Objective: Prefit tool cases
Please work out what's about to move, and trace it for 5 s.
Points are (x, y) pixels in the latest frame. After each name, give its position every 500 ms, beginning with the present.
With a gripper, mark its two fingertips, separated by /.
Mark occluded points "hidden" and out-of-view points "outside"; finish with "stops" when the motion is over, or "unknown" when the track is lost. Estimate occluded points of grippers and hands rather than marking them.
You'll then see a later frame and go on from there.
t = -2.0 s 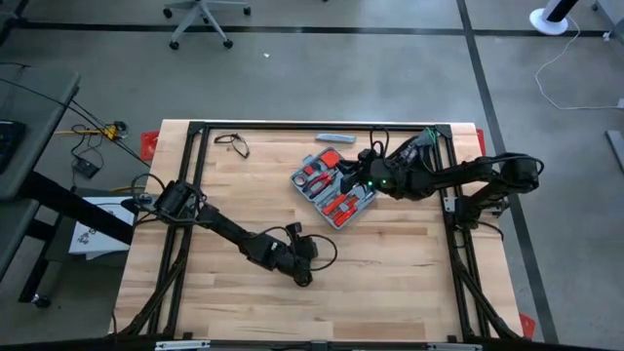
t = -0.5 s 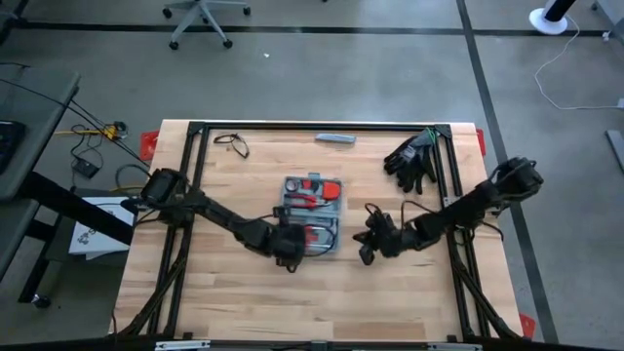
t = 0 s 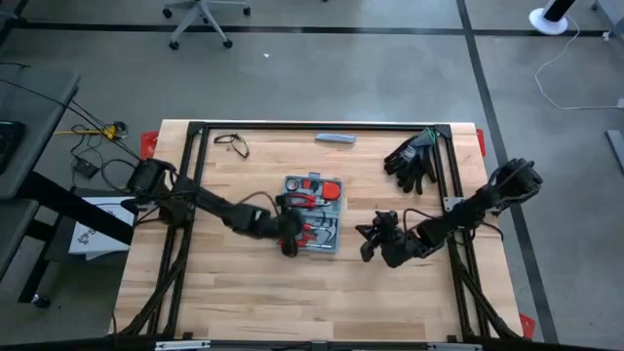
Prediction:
red tape measure: (331, 190) (331, 190) (330, 189) (330, 189) (331, 188) (332, 187) (335, 184) (357, 159) (363, 157) (364, 157) (368, 163)
robot's left gripper: (305, 221)/(305, 221) (304, 228)/(304, 234) (299, 228)/(300, 237) (274, 217)/(278, 225) (277, 220)/(281, 227) (286, 223)/(290, 230) stops
robot's right gripper: (356, 227)/(356, 227) (333, 228)/(335, 224) (321, 211)/(322, 203) (308, 214)/(308, 207) (312, 206)/(313, 201) (313, 206)/(313, 206) (319, 176)/(319, 176) (349, 141)/(349, 141) (363, 139)/(363, 139) (370, 141)/(370, 141) (370, 152)/(370, 152)

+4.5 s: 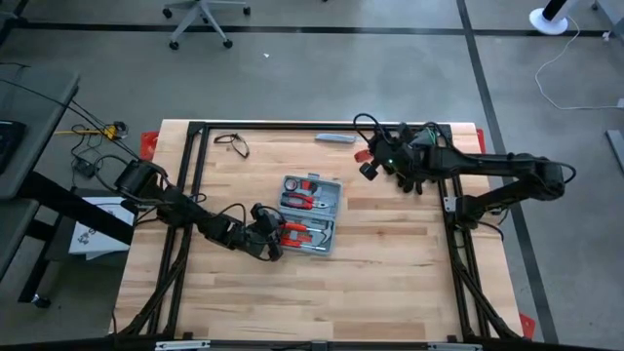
red tape measure: (364, 157) (368, 163) (371, 169) (372, 171) (371, 169) (366, 168) (370, 171) (370, 171) (375, 169) stops
robot's left gripper: (287, 223)/(291, 230) (287, 223)/(291, 230) (287, 223)/(291, 230) (287, 223)/(291, 230) (287, 222)/(291, 230) (287, 223)/(291, 230) (287, 223)/(291, 230) (287, 223)/(291, 230) (287, 223)/(291, 230) (292, 219)/(295, 228) (304, 191)/(306, 199)
robot's right gripper: (370, 141)/(370, 141) (370, 152)/(370, 152) (371, 152)/(371, 152) (370, 154)/(370, 154) (370, 154)/(370, 154) (372, 152)/(372, 152) (369, 154)/(373, 151) (369, 155)/(375, 150) (368, 159)/(373, 154) (357, 194)/(361, 190) (358, 204)/(362, 200)

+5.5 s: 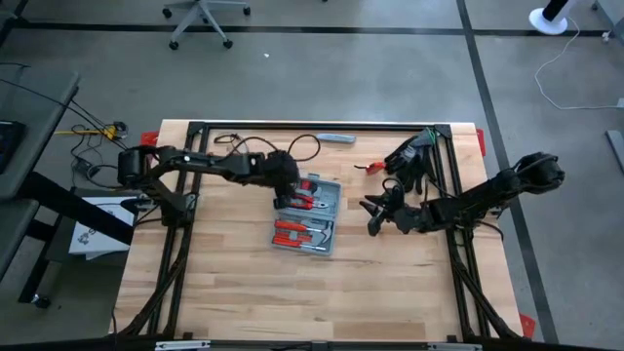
open grey tool case with red tools: (306, 215) (306, 215) (306, 215) (314, 207) stops
robot's left gripper: (293, 178)/(294, 186) (288, 179)/(287, 187) (288, 185)/(288, 190) (288, 188)/(288, 189) (288, 186)/(288, 186) (280, 179)/(280, 179) (264, 171)/(264, 174) (261, 158)/(265, 166) (291, 174)/(293, 183) (295, 185)/(297, 193) (295, 193)/(295, 194)
robot's right gripper: (360, 202)/(364, 197) (355, 211)/(359, 207) (348, 215)/(351, 210) stops

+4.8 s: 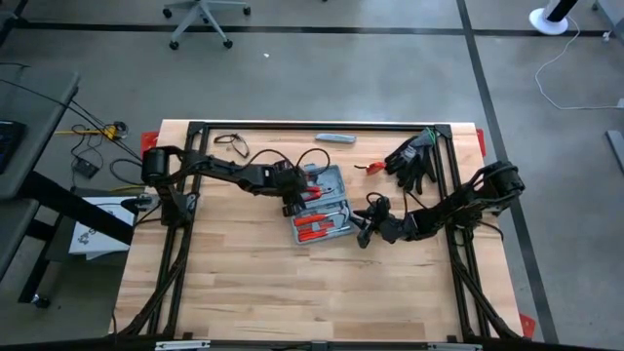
robot's left gripper: (295, 188)/(296, 194) (298, 191)/(298, 192) (305, 192)/(305, 192) (307, 195)/(307, 196) (296, 190)/(297, 200) (300, 192)/(301, 200) (307, 189)/(307, 197) (319, 189)/(320, 198) (325, 191)/(326, 200) (318, 196)/(319, 204) (315, 201)/(316, 209)

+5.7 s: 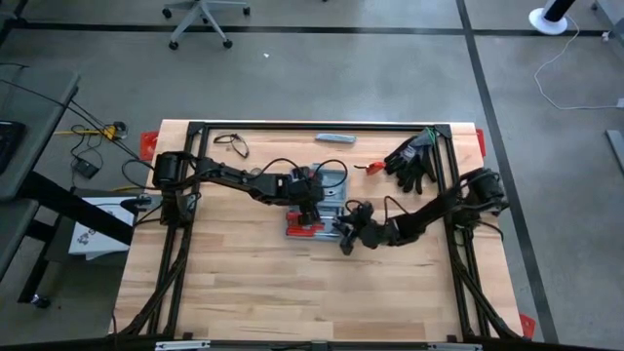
robot's left gripper: (317, 191)/(318, 199) (314, 181)/(315, 189) (309, 187)/(308, 195) (304, 188)/(304, 197) (308, 181)/(309, 189) (307, 179)/(308, 187) (298, 166)/(299, 175) (304, 174)/(305, 183) (305, 169)/(306, 177) (308, 166)/(309, 174) (306, 173)/(308, 182)
robot's right gripper: (334, 225)/(337, 220) (325, 230)/(328, 225) (325, 231)/(328, 226) (325, 231)/(328, 226) (326, 231)/(329, 225) (326, 233)/(329, 228) (326, 233)/(329, 228) (326, 233)/(329, 228) (326, 233)/(329, 228) (326, 234)/(329, 228) (322, 221)/(324, 216)

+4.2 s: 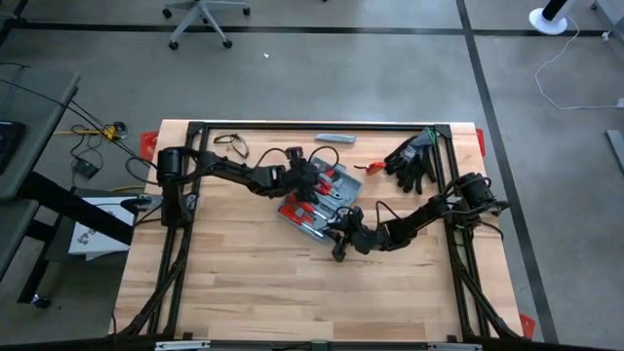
open grey tool case with red tools: (319, 200) (319, 200) (320, 200) (324, 205) (326, 209) (331, 210) (332, 211) (329, 213) (325, 214) stops
robot's left gripper: (311, 162)/(312, 170) (305, 171)/(307, 179) (292, 170)/(294, 179) (287, 200)/(289, 208) (289, 209)/(291, 216) (303, 205)/(305, 212) (304, 196)/(306, 203) (303, 193)/(305, 202) (300, 195)/(302, 206) (298, 196)/(299, 200) (305, 194)/(305, 196)
robot's right gripper: (326, 233)/(329, 228) (324, 231)/(327, 225) (326, 213)/(329, 207) (330, 204)/(332, 203) (337, 197)/(337, 197) (347, 198)/(347, 198) (346, 200)/(346, 200) (342, 206)/(342, 206) (341, 206)/(341, 206) (340, 206)/(340, 206) (336, 205)/(336, 205)

